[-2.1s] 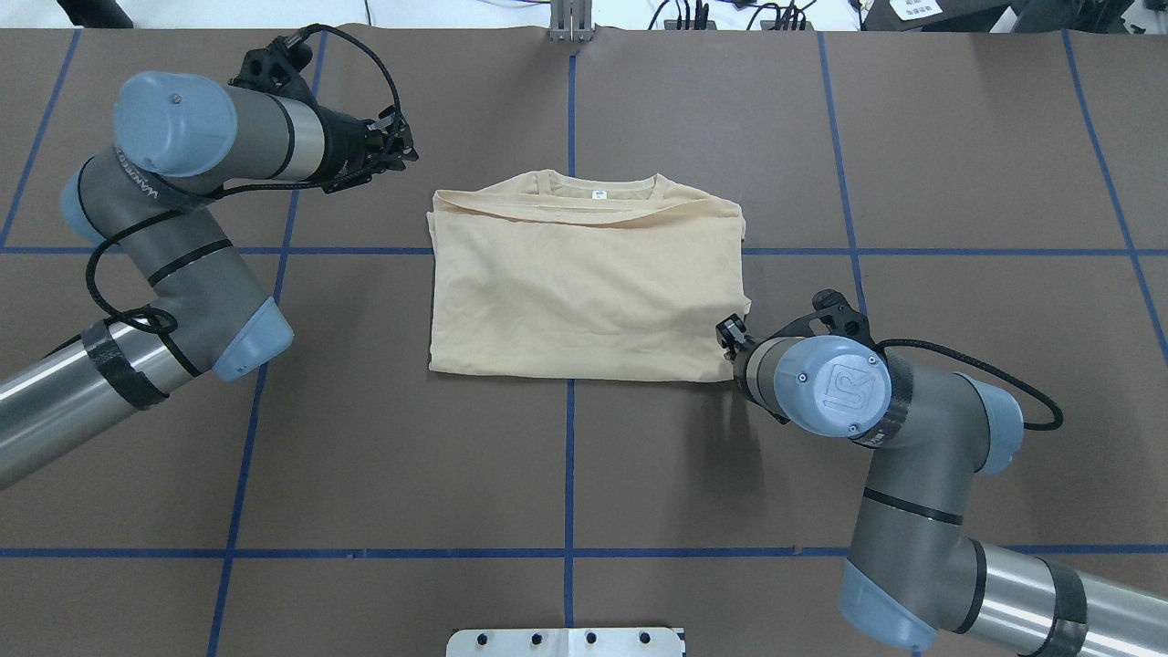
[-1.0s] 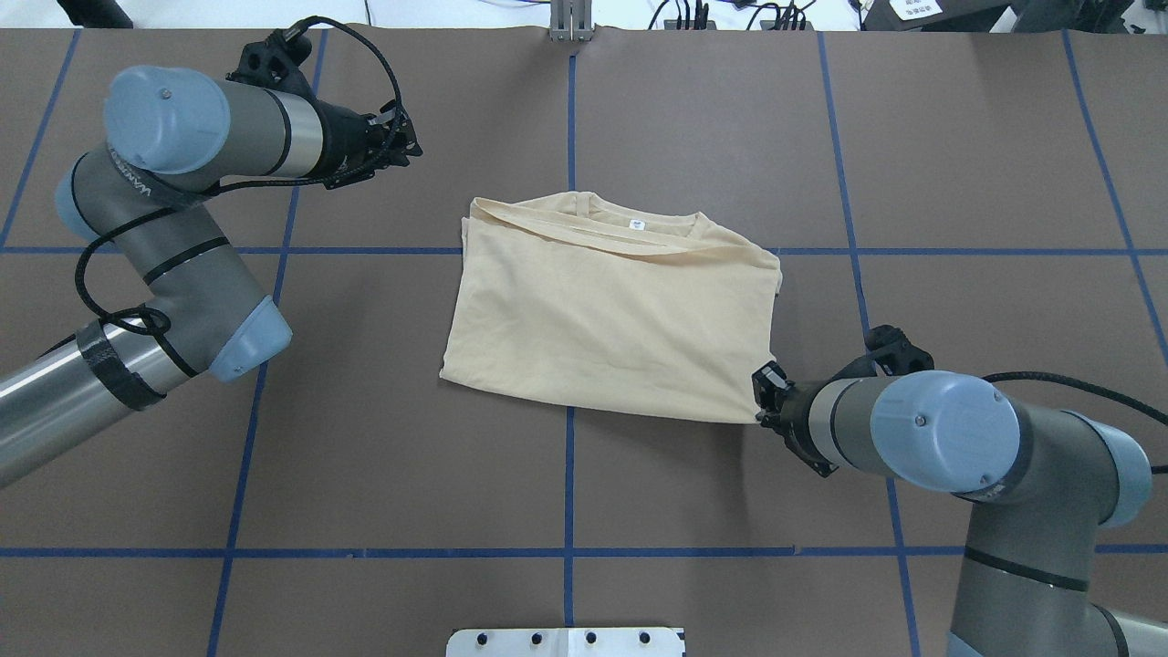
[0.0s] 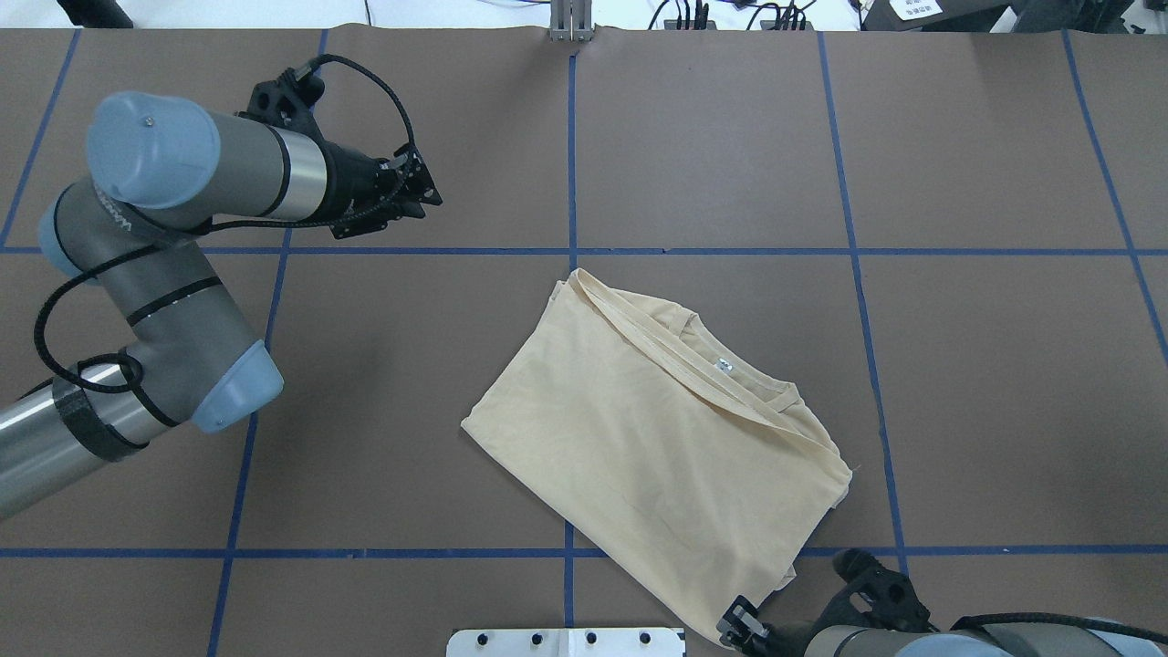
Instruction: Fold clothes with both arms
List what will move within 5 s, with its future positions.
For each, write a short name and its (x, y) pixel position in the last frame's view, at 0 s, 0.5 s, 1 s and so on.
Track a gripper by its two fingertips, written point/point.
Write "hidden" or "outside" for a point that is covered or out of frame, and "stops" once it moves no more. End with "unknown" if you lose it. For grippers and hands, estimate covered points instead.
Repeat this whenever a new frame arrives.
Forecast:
cream T-shirt: (664, 449) (663, 451) (662, 451) (662, 451) (662, 451) (662, 450) (657, 445) (636, 421) (594, 370) (573, 345) (573, 345)
robot's left gripper: (423, 208)/(438, 196) (447, 330)/(469, 314) (457, 430)/(485, 414) (459, 440)/(486, 426) (458, 428)/(484, 414) (464, 425)/(487, 412) (472, 409)/(473, 409) (468, 317)/(468, 317) (494, 186)/(494, 186) (481, 162)/(503, 150) (453, 172)/(475, 159)
robot's right gripper: (728, 636)/outside (729, 481)/(780, 551) (688, 371)/(731, 439) (684, 356)/(726, 421) (685, 357)/(727, 421) (689, 358)/(730, 421) (689, 360)/(731, 422) (690, 360)/(731, 422) (686, 354)/(727, 415) (645, 362)/(686, 421) (627, 436)/(669, 494)

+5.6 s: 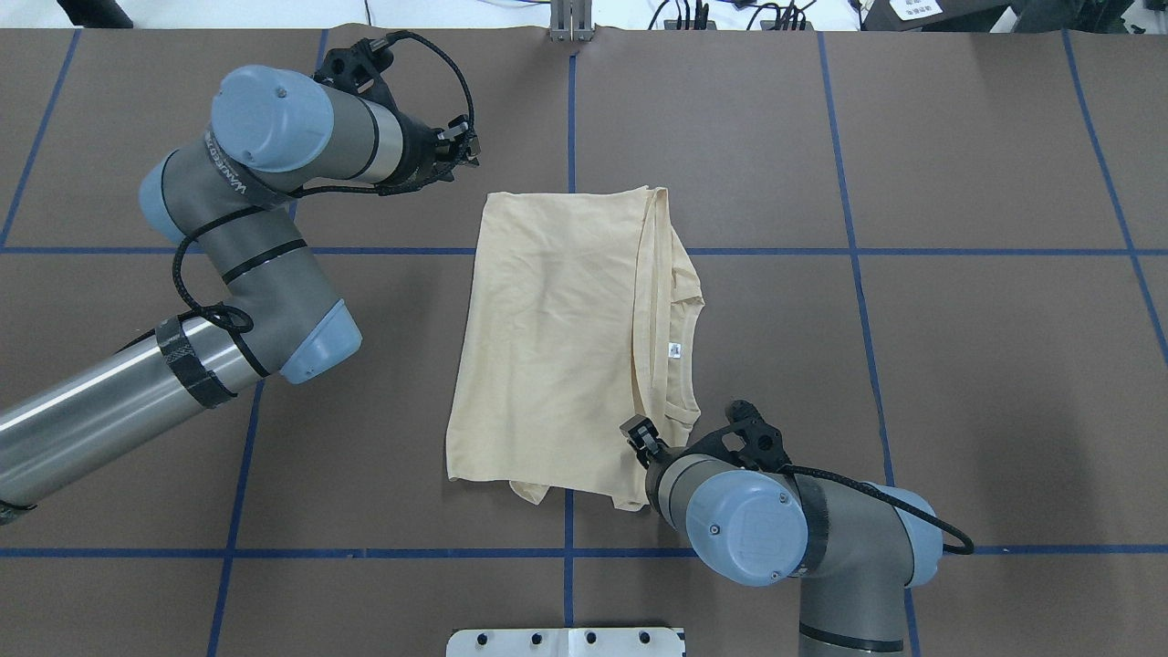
robot's left gripper: (452, 173)/(474, 160) (451, 174)/(474, 161) (451, 174)/(474, 161) (452, 172)/(475, 159) (427, 214)/(450, 198) (448, 385)/(471, 365) (458, 489)/(484, 467) (461, 503)/(485, 482) (465, 504)/(487, 486) (468, 507)/(489, 490) (478, 502)/(487, 495)
robot's right gripper: (636, 440)/(672, 494) (643, 446)/(667, 481) (646, 452)/(660, 474) (649, 460)/(650, 461) (664, 459)/(665, 460) (681, 461)/(682, 462) stops

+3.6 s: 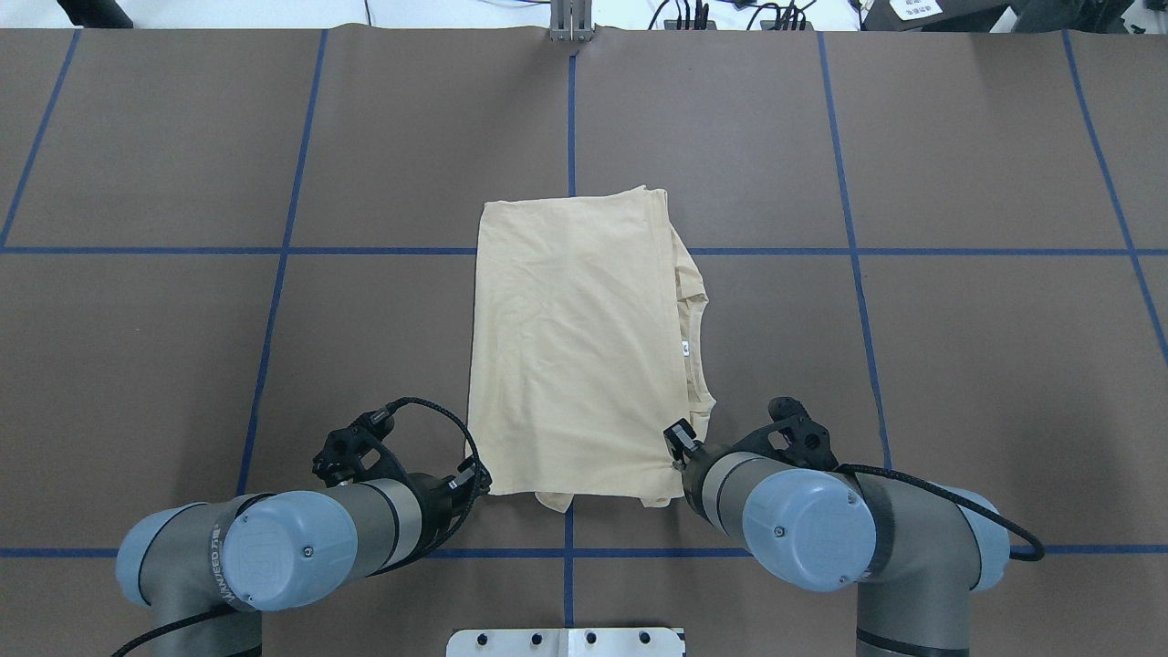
cream T-shirt: (586, 350) (586, 350) (586, 350) (586, 350) (586, 358) (586, 364) (585, 348) (584, 332) (585, 319) (585, 306) (583, 299)
robot's left gripper: (462, 503)/(485, 483) (466, 505)/(487, 487) (469, 507)/(489, 490) (481, 501)/(485, 497) (484, 494)/(484, 494) (463, 505)/(463, 505) (462, 484)/(463, 484) (464, 343)/(465, 343) (459, 265)/(460, 264) (465, 247)/(465, 247) (451, 234)/(462, 224)
robot's right gripper: (682, 463)/(683, 464) (682, 463)/(683, 464) (683, 463)/(684, 464) (683, 463)/(684, 464) (684, 463)/(684, 464) (700, 473)/(701, 474) (703, 446)/(704, 447) (689, 324)/(689, 325) (681, 265)/(682, 266) (667, 248)/(668, 249) (658, 205)/(682, 227)

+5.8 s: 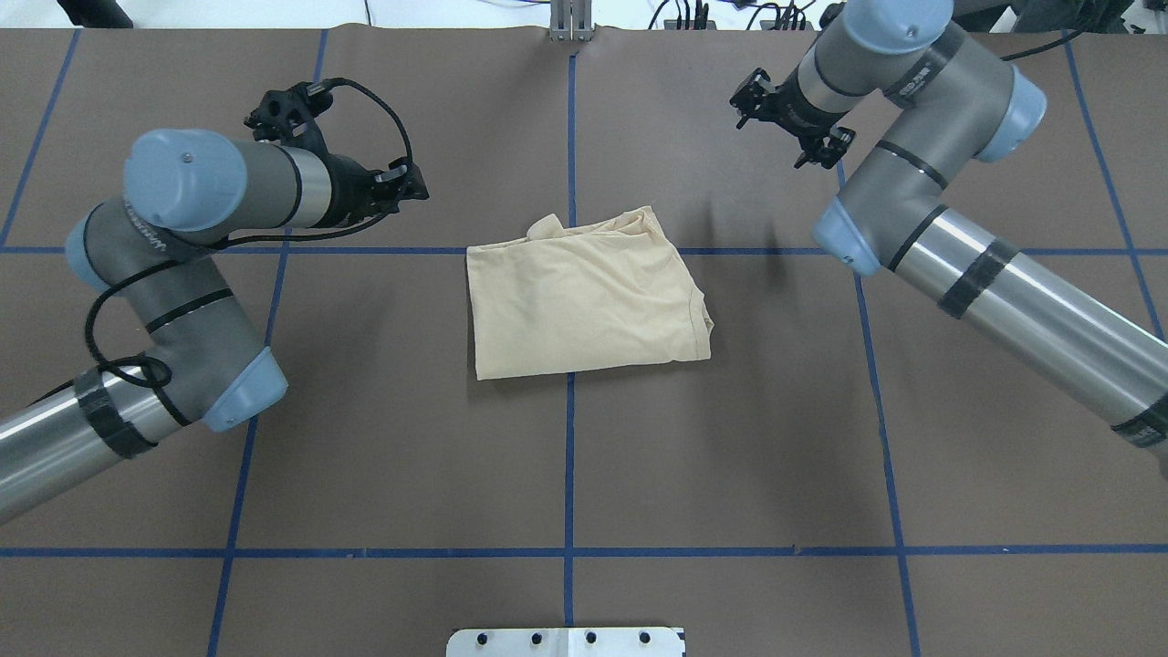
robot's left gripper: (394, 204)/(422, 191) (235, 192)/(264, 195) outside/(16, 181) outside outside outside outside outside outside outside outside
robot's right gripper: (750, 126)/(803, 161) (958, 110)/(1021, 126) outside outside outside outside outside outside outside outside outside

